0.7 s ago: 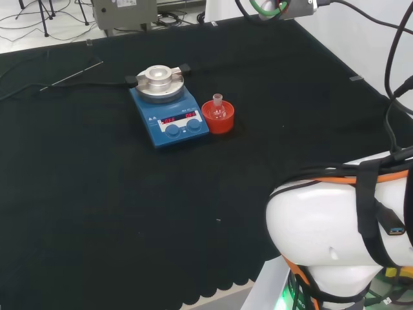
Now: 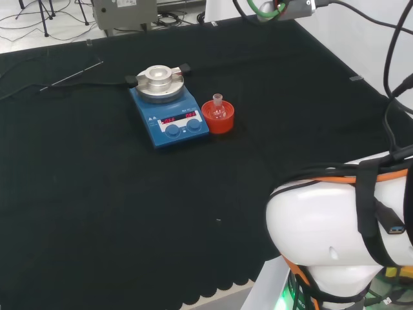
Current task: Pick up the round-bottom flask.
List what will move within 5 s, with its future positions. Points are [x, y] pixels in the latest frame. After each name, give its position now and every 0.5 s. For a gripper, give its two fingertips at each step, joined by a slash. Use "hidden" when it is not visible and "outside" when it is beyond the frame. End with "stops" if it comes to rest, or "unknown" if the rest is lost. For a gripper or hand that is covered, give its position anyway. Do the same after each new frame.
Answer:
white two-finger gripper: outside outside outside [212, 25]/[225, 5] [218, 51]/[230, 25] [220, 71]/[232, 45] [221, 84]/[231, 60] [220, 94]/[230, 73] [220, 103]/[228, 83] [217, 107]/[223, 86] [214, 108]/[220, 88]

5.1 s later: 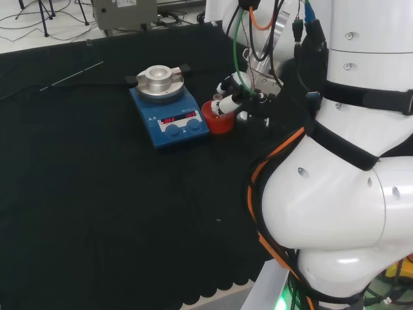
white two-finger gripper: [214, 108]/[219, 89] [214, 107]/[218, 92] [213, 106]/[216, 95] [213, 105]/[214, 98] [211, 105]/[211, 99] [207, 107]/[208, 100] [204, 109]/[205, 102] [202, 110]/[203, 103] [200, 110]/[202, 102] stops

